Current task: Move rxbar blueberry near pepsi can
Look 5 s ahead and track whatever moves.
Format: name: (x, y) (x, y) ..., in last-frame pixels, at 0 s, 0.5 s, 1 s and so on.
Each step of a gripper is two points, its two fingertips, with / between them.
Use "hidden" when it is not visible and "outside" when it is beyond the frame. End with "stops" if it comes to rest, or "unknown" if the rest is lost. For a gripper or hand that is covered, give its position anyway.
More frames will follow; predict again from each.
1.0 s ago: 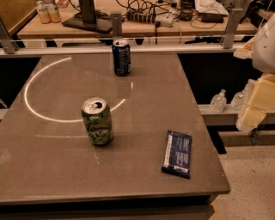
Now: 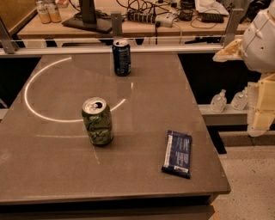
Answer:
dark blue rxbar blueberry packet: (177, 154) (177, 154) (177, 154) (177, 154) (177, 154) (177, 154) (177, 154) (177, 154) (177, 154) (178, 154) (183, 156)
robot gripper with yellow fingers: (213, 59)/(254, 135) (197, 76)/(263, 150) (186, 89)/(266, 161) (167, 103)/(254, 161) (148, 116)/(243, 162) (134, 125)/(231, 160) (129, 128)/(216, 152) (134, 129)/(215, 154) (138, 132)/(216, 157) (156, 147)/(205, 161) (168, 151)/(198, 160)

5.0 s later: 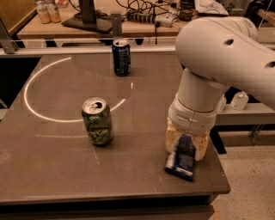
dark blue rxbar blueberry packet: (183, 156) (167, 142) (152, 113) (149, 101) (154, 90) (159, 82) (160, 74) (156, 72) (150, 69) (146, 66) (148, 73)
robot gripper with yellow fingers: (168, 151)/(198, 160) (154, 135)/(180, 146) (142, 102)/(165, 120) (142, 89)/(162, 110) (148, 79)/(165, 99) (154, 71)/(169, 90) (156, 64)/(168, 82) (153, 63)/(164, 80) (147, 60)/(157, 76) (143, 50)/(154, 74) (144, 38)/(164, 84)

